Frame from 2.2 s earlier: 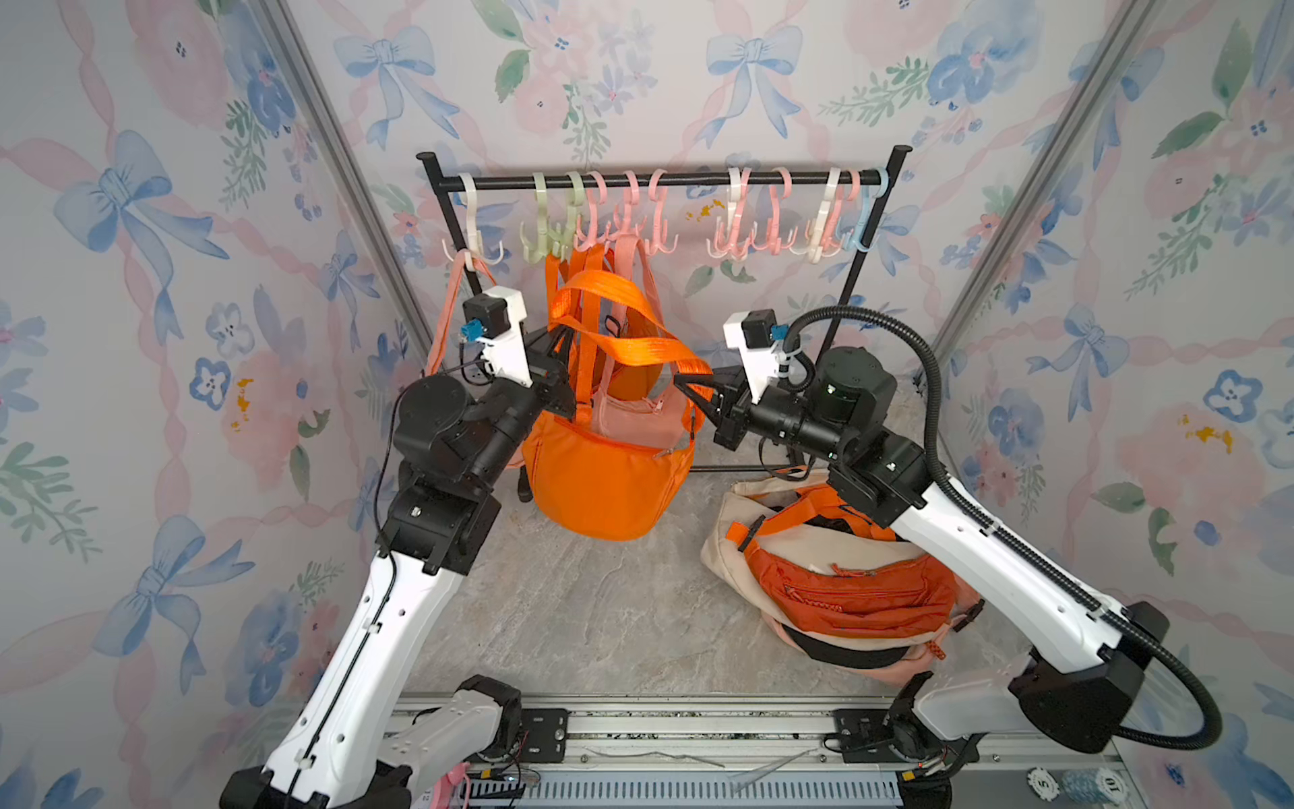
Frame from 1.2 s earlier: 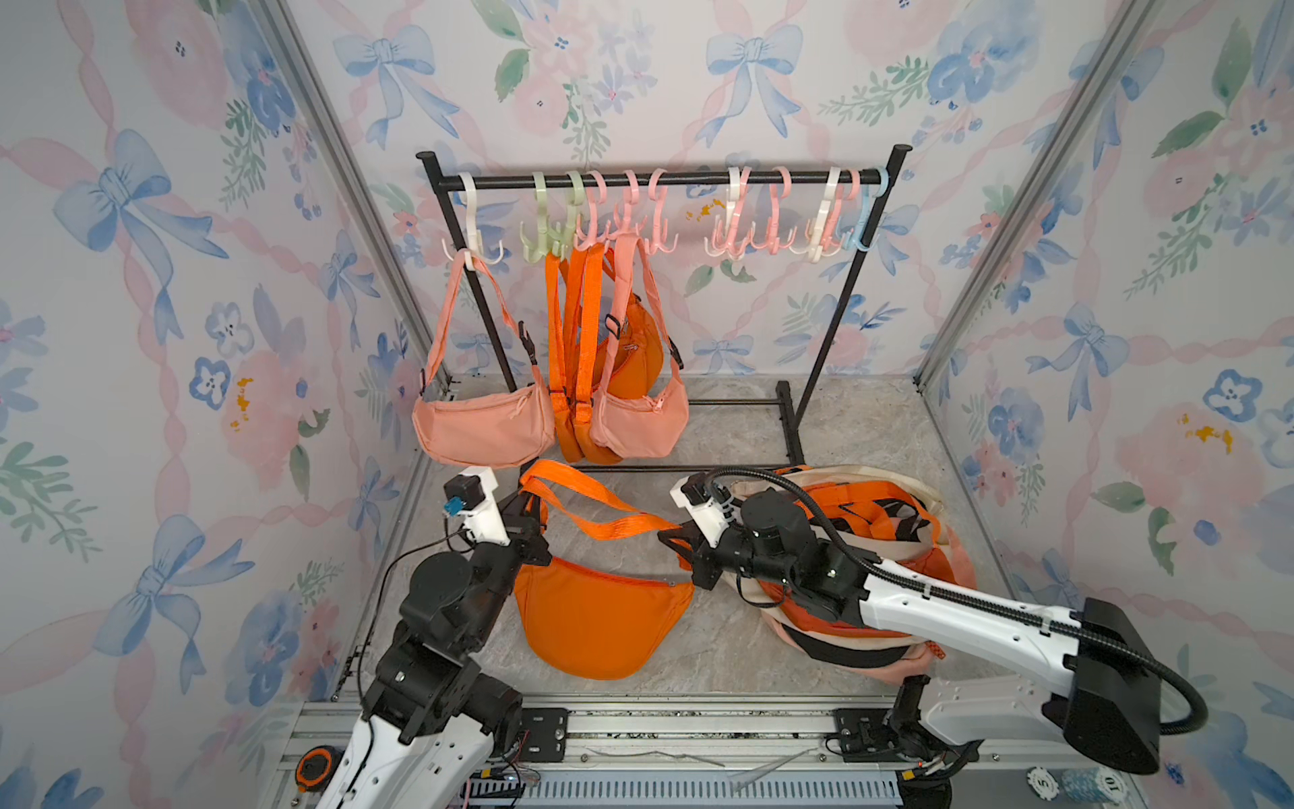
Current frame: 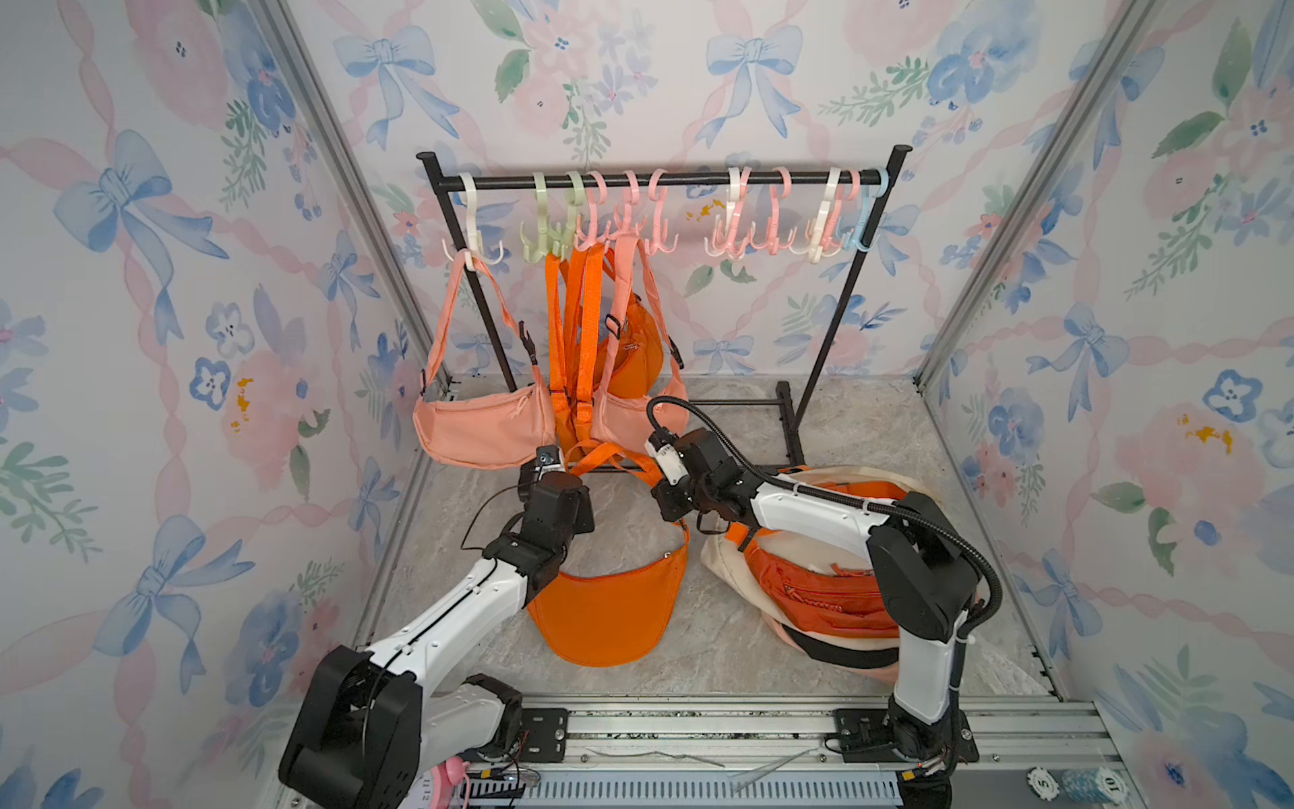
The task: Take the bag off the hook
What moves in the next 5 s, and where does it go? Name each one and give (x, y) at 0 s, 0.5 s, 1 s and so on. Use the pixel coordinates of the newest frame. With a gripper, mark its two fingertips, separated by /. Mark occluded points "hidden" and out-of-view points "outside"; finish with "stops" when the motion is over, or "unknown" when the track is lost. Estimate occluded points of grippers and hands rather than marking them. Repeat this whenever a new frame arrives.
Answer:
pink crescent bag: (639, 398) (639, 398) (639, 398) (639, 398) (640, 400) (642, 403) (646, 408) (647, 409) (654, 396) (636, 457) (611, 543)
orange crescent bag: (611, 362) (611, 362) (611, 362) (611, 362) (611, 362) (611, 363) (616, 369) (617, 370) (615, 374) (612, 384) (610, 390)
left gripper: (568, 471)/(574, 473) (572, 487)/(588, 493) (566, 461)/(594, 465) (611, 331)/(639, 335) (630, 283)/(652, 285) (629, 281)/(641, 283) (634, 279)/(643, 281) (633, 273)/(641, 275) (616, 270)/(624, 272) (568, 339)/(576, 342) (524, 434)/(532, 438)
right gripper: (653, 483)/(655, 491) (665, 483)/(663, 500) (667, 463)/(665, 479) (673, 451)/(674, 467) (677, 426)/(680, 443) (671, 382)/(673, 400) (657, 322)/(659, 338) (663, 313)/(664, 323) (678, 295)/(678, 303) (673, 345)/(674, 352) (657, 424)/(659, 431)

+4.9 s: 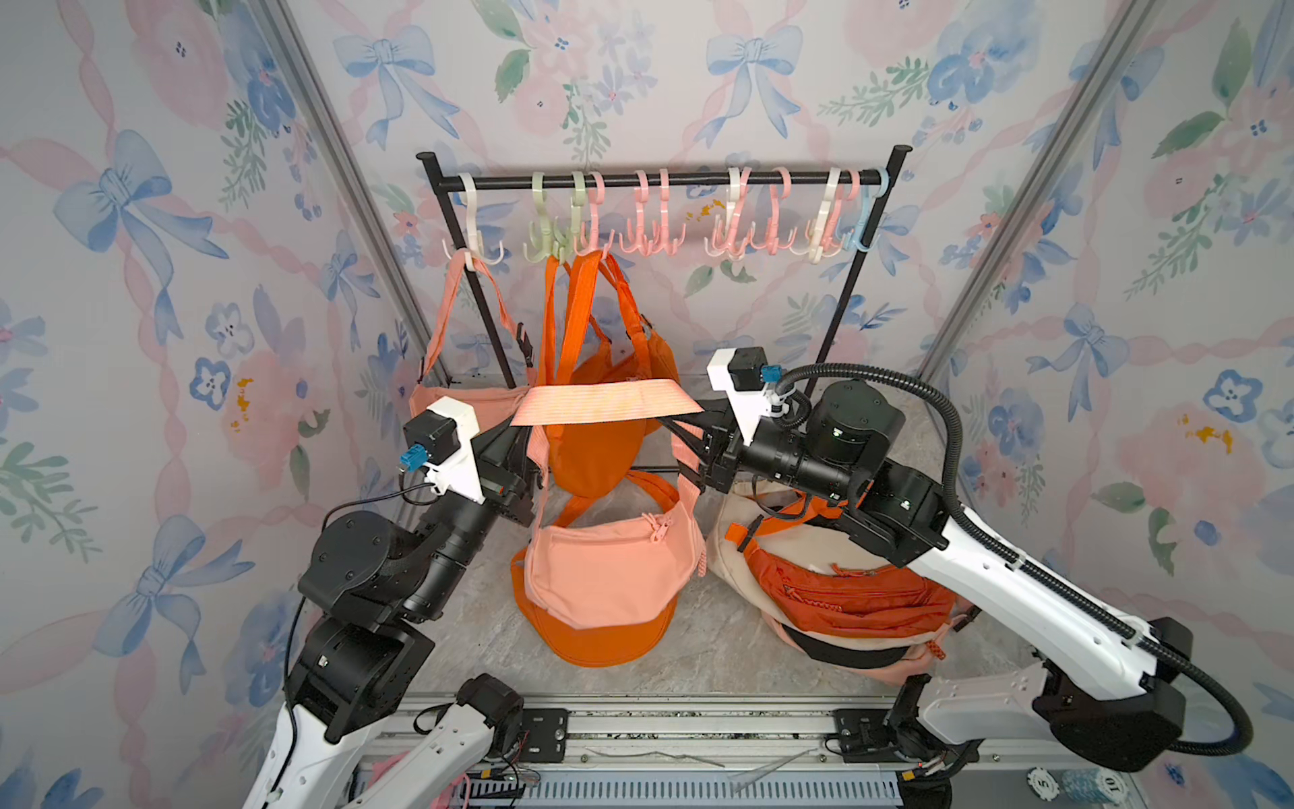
pink crescent bag: (611, 538) (612, 562) (612, 576) stops
left gripper: (520, 423)/(528, 427) (540, 480)/(548, 482) (558, 480)/(571, 482) (572, 395)/(597, 397) (586, 338)/(617, 340) (592, 324)/(620, 326) (572, 316)/(594, 318) (584, 316)/(601, 320) (592, 322)/(601, 324) (584, 311)/(590, 313) (560, 306)/(568, 309)
right gripper: (661, 415)/(663, 421) (640, 463)/(642, 470) (634, 477)/(634, 486) (652, 439)/(647, 453) (665, 393)/(656, 409) (664, 337)/(654, 353) (649, 295)/(627, 320) (635, 289)/(617, 307) (625, 289)/(623, 295) stops

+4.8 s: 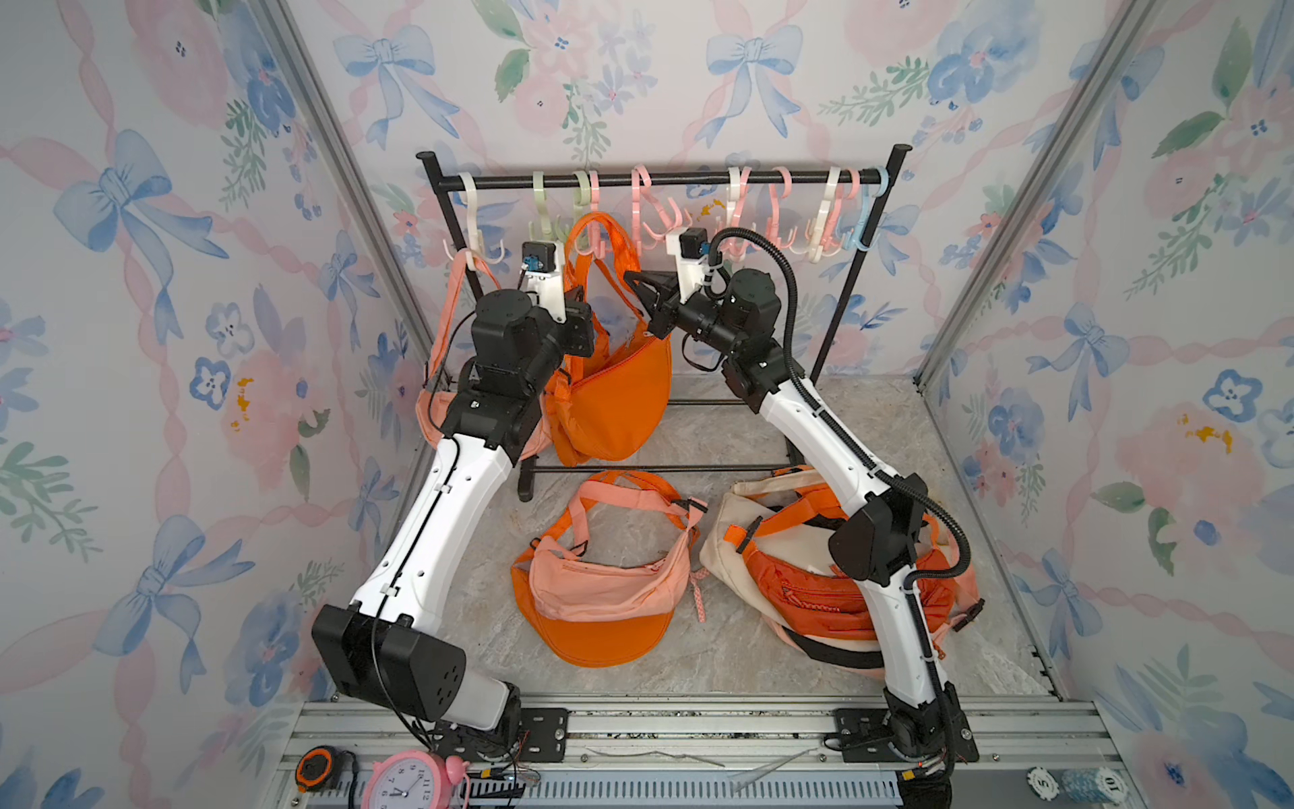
orange crescent bag: (613, 376) (592, 413) (578, 459) (574, 534) (580, 590) (595, 589) (602, 599) (601, 611) stops
left gripper: (568, 295)/(576, 297) (548, 323)/(556, 326) (520, 363)/(528, 367) (477, 437)/(485, 442) (468, 488)/(476, 493) (514, 468)/(522, 472) (538, 464)/(551, 468) (553, 462)/(577, 464) (567, 410)/(595, 412) (578, 357)/(606, 359) (586, 340)/(612, 342)
right gripper: (627, 271)/(625, 277) (618, 308)/(616, 314) (615, 360)/(614, 366) (633, 441)/(633, 447) (656, 485)/(656, 491) (660, 469)/(658, 475) (669, 461)/(665, 469) (672, 459)/(664, 474) (675, 454)/(668, 470) (681, 456)/(676, 473) (689, 471)/(681, 489)

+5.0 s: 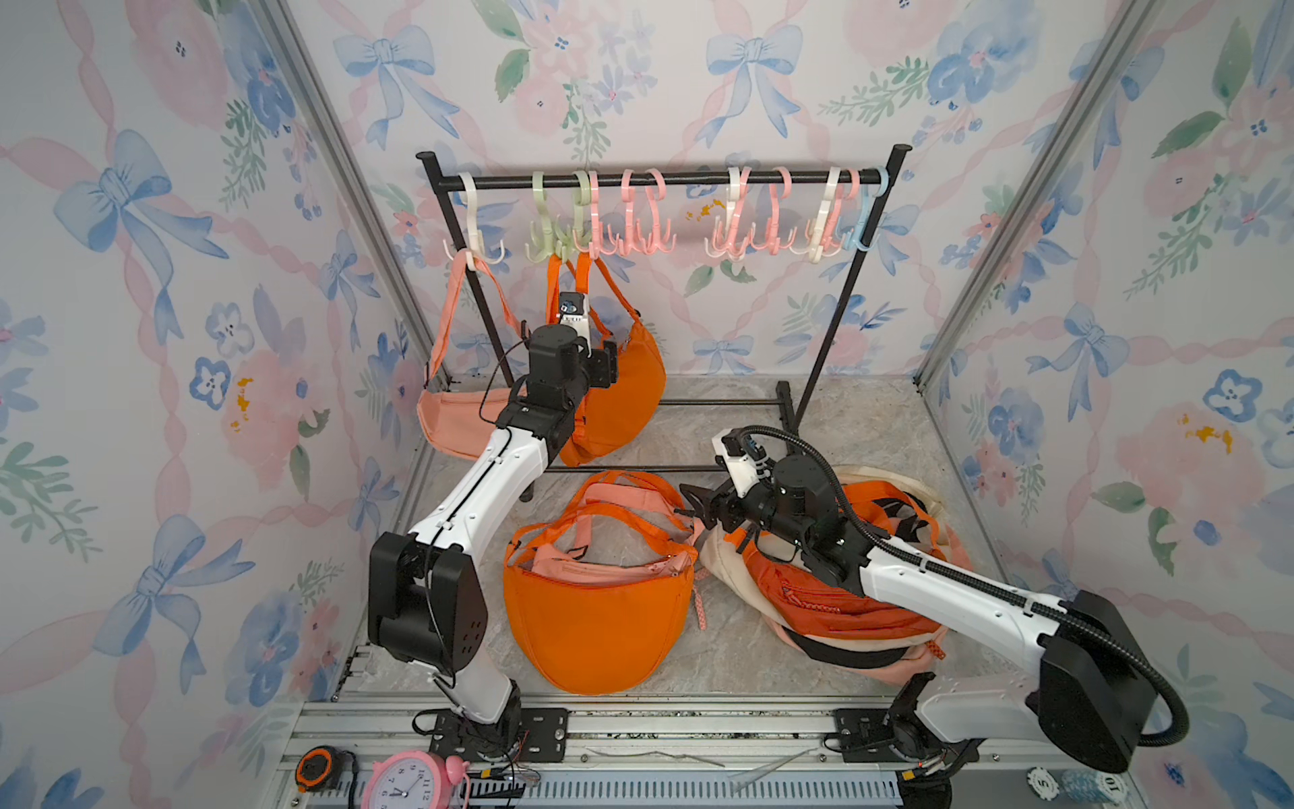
orange crescent bag: (617, 380) (610, 377) (607, 387) (607, 394) (607, 392) (606, 392) (605, 389) (610, 380) (617, 382) (617, 407) (597, 478)
left gripper: (586, 340)/(613, 342) (577, 338)/(603, 340) (565, 336)/(590, 338) (565, 339)/(589, 341) (575, 341)/(596, 343) (583, 337)/(598, 339) (590, 321)/(598, 323) (590, 289)/(598, 291) (580, 284)/(588, 286) (560, 318)/(568, 320) (516, 380)/(524, 384)
right gripper: (689, 473)/(681, 491) (684, 439)/(672, 454) (665, 384)/(649, 399) (640, 311)/(618, 333) (625, 286)/(604, 306) (611, 299)/(601, 309) (606, 302)/(604, 308) (620, 296)/(618, 302) (637, 298)/(635, 304) (661, 318)/(659, 324) (650, 406)/(648, 413)

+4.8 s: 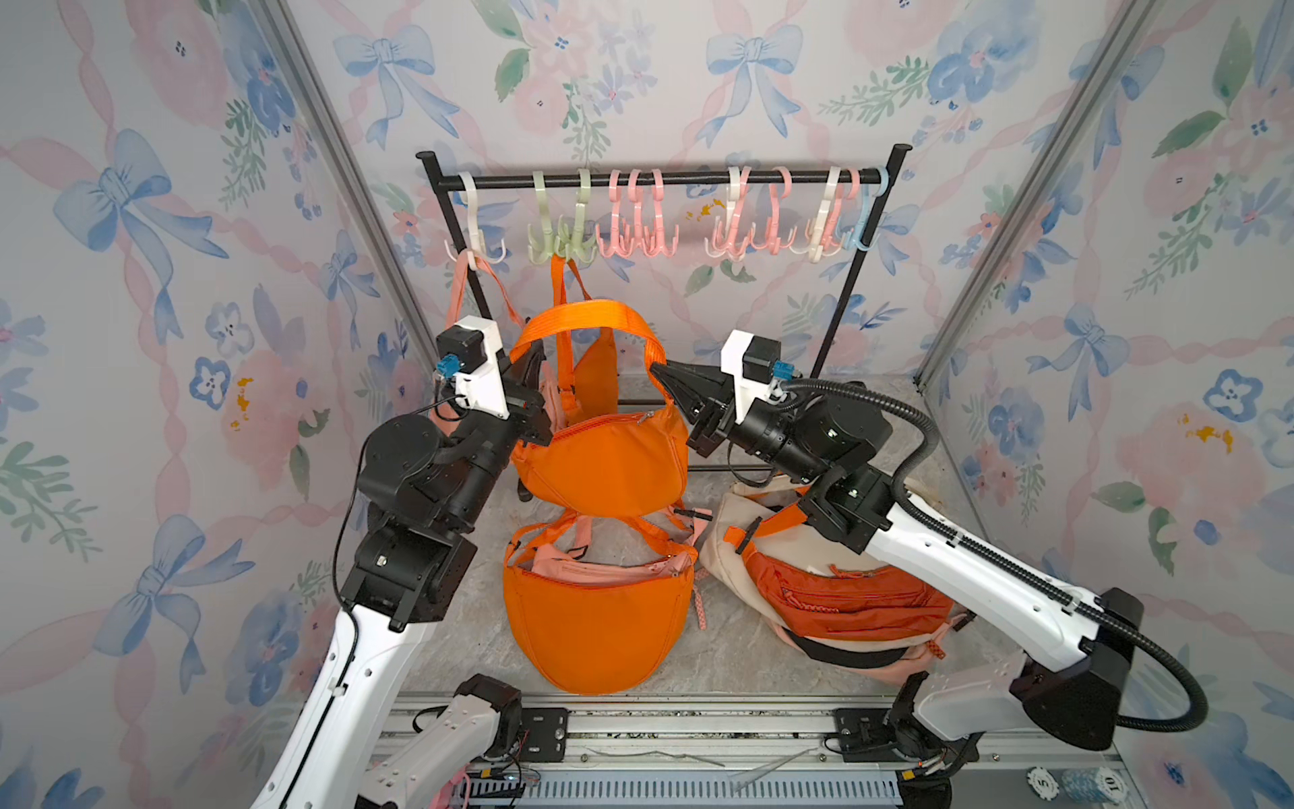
orange crescent bag: (601, 439) (589, 555) (587, 591) (596, 591) stops
left gripper: (534, 344)/(542, 348) (480, 453)/(488, 457) (479, 496)/(487, 500) (506, 499)/(513, 503) (551, 478)/(559, 480) (569, 472)/(583, 474) (568, 454)/(594, 456) (574, 392)/(601, 394) (571, 351)/(595, 353) (565, 345)/(589, 347) (551, 339)/(568, 341)
right gripper: (653, 364)/(651, 370) (643, 490)/(641, 498) (656, 514)/(654, 520) (670, 499)/(668, 505) (674, 486)/(672, 492) (683, 475)/(676, 487) (684, 472)/(673, 490) (687, 467)/(676, 483) (684, 467)/(672, 483) (677, 415)/(658, 432) (637, 336)/(612, 359)

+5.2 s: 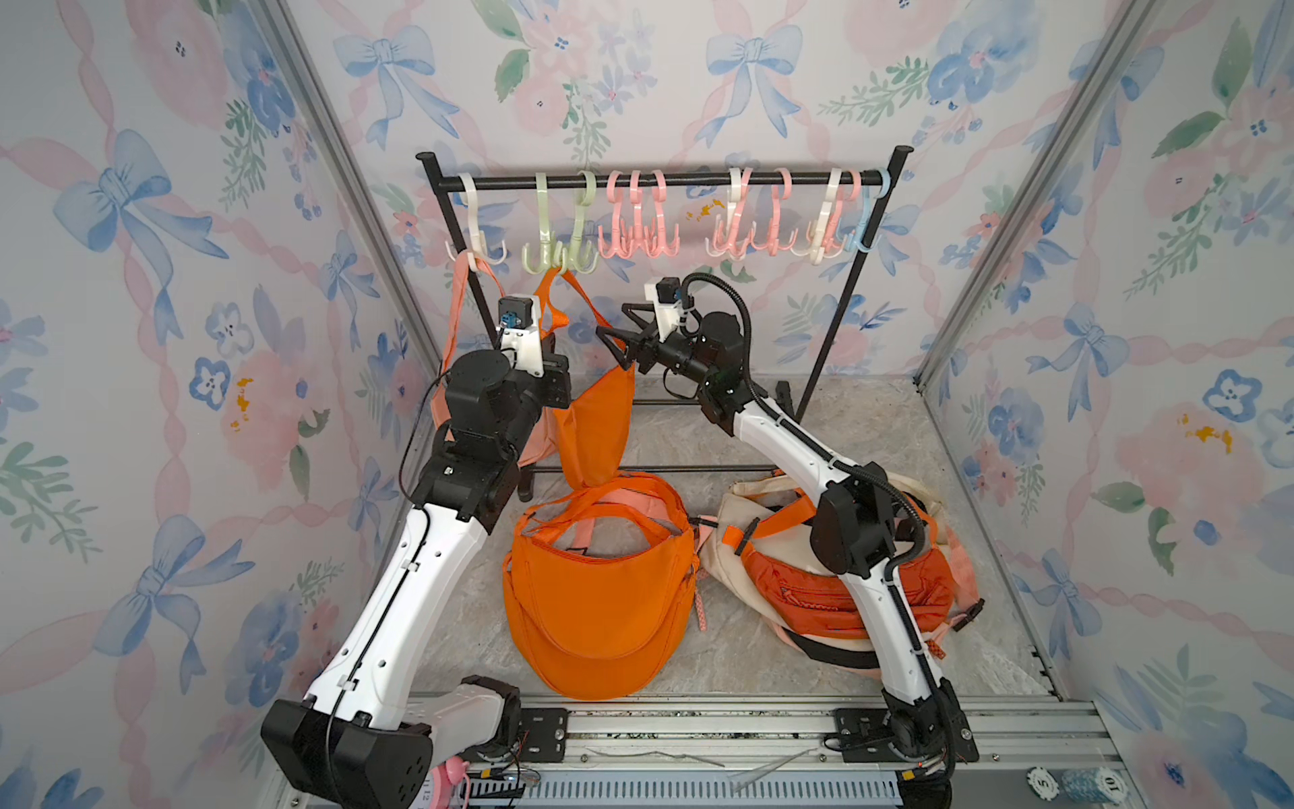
orange crescent bag: (590, 407) (586, 409) (583, 394) (577, 377) (559, 358) (548, 359) (565, 386) (574, 483) (566, 564) (589, 584) (600, 589)
left gripper: (546, 336)/(558, 338) (546, 338)/(554, 340) (544, 309)/(552, 311) (537, 272)/(545, 274) (512, 226)/(520, 228) (487, 224)/(495, 226) (476, 293)/(485, 296) (463, 386)/(471, 390) (437, 496)/(445, 500) (484, 512)/(492, 515) (517, 492)/(525, 494)
right gripper: (623, 307)/(596, 332) (601, 313)/(592, 322) (599, 301)/(595, 308) (600, 288)/(598, 294) (606, 279)/(604, 285) (609, 280)/(607, 287) (618, 319)/(616, 326) (627, 417)/(625, 423) (627, 536)/(625, 544) (653, 507)/(651, 514) (674, 479)/(672, 486)

